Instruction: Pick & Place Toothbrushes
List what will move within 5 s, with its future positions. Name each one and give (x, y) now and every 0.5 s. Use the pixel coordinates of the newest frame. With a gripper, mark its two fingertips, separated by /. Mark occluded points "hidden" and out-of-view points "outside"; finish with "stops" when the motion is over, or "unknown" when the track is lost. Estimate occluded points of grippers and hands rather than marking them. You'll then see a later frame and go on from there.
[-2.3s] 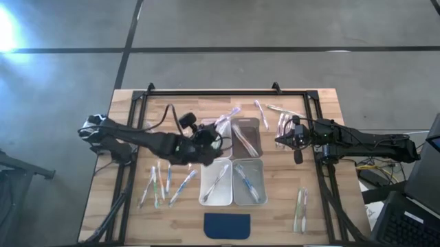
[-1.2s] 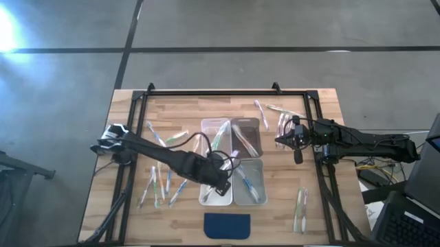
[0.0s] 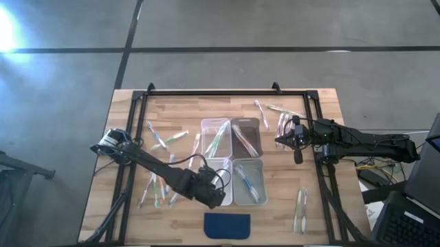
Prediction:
robot's left gripper: (213, 187)/(214, 188) (210, 187)/(211, 188) (210, 187)/(213, 189) (213, 188)/(218, 193) (212, 182)/(217, 187) (203, 159)/(208, 165) (186, 155)/(191, 162) (174, 163)/(178, 168) (164, 158)/(168, 160) (165, 161)/(170, 163) (165, 164)/(171, 166)

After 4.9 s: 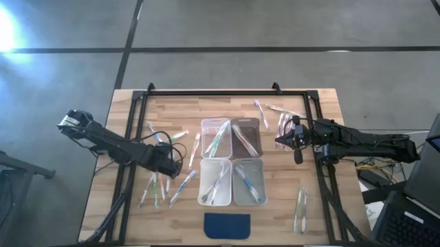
blue wrapped toothbrush: (170, 174) (170, 174) (170, 174) (171, 173) (173, 169) (180, 160) (190, 152) (199, 153) (203, 155) stops
robot's left gripper: (165, 163)/(170, 165) (166, 165)/(172, 167) (167, 166)/(172, 168) (171, 166)/(172, 166) (177, 165)/(178, 165) (181, 153)/(182, 153) (197, 146)/(197, 147) (206, 147)/(206, 149) (211, 152)/(211, 154) stops
robot's right gripper: (275, 140)/(275, 140) (275, 140)/(275, 140) (275, 140)/(275, 140) (275, 140)/(275, 140) (275, 140)/(275, 140) (275, 140)/(275, 140) (275, 140)/(275, 140) (273, 134)/(273, 134) (257, 150)/(257, 150) (237, 165)/(236, 162) (221, 163)/(219, 155)

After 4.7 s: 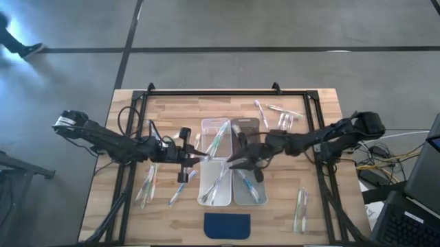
blue wrapped toothbrush: (204, 156) (204, 156) (204, 155) (204, 154) (209, 151) (228, 148) (240, 156) (249, 168) (246, 178) stops
robot's left gripper: (210, 155)/(210, 156) (208, 154)/(208, 155) (208, 153)/(208, 155) (208, 153)/(208, 154) (209, 143)/(209, 154) (199, 122)/(205, 131) (184, 110)/(193, 118) (178, 108)/(188, 115) stops
robot's right gripper: (229, 167)/(227, 162) (217, 161)/(215, 151) (208, 161)/(206, 152) (207, 157)/(206, 156) (208, 155)/(208, 154) (237, 154)/(237, 153) (248, 176)/(249, 176) (252, 185)/(252, 185) (253, 193)/(253, 193) (255, 193)/(256, 193) (255, 190)/(255, 190)

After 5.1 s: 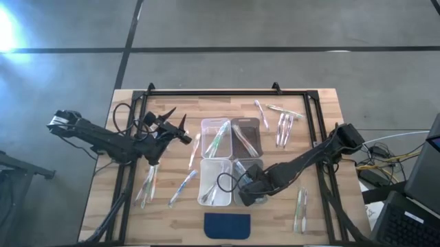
robot's right gripper: (255, 190)/(255, 190) (254, 192)/(254, 191) (253, 192)/(255, 191) (252, 194)/(256, 191) (249, 189)/(255, 184) (274, 152)/(279, 150) (281, 131)/(284, 130) (285, 125)/(291, 124) (282, 123)/(289, 122) (280, 128)/(285, 128) (279, 130)/(285, 130)

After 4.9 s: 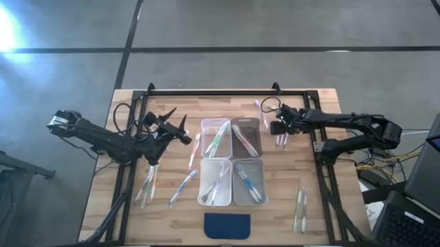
pink wrapped toothbrush: (284, 130) (284, 130) (283, 130) (280, 126) (270, 125) (257, 132) (250, 138) (247, 140) stops
robot's right gripper: (280, 130)/(285, 130) (282, 133)/(286, 132) (284, 132)/(284, 132) (281, 128)/(281, 128) (268, 124)/(268, 124) (255, 131)/(255, 131) (250, 137)/(250, 136) (246, 139)/(247, 139) (246, 142)/(246, 141) (244, 142)/(247, 140) (243, 142)/(249, 137)

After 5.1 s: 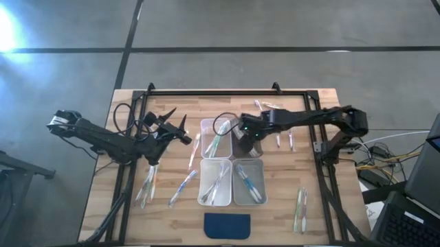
robot's left gripper: (176, 108)/(185, 114) (176, 108)/(186, 114) (176, 108)/(185, 114) (177, 109)/(187, 115) (185, 112)/(193, 120) (188, 114)/(196, 123) stops
robot's right gripper: (245, 140)/(251, 135) (264, 119)/(270, 115) (278, 118)/(279, 116) (290, 120)/(290, 120) (295, 120)/(295, 120) (294, 121)/(294, 121) (294, 121)/(294, 121) (283, 128)/(283, 128) (279, 158)/(279, 158) (287, 178)/(287, 178) (295, 189)/(295, 188)

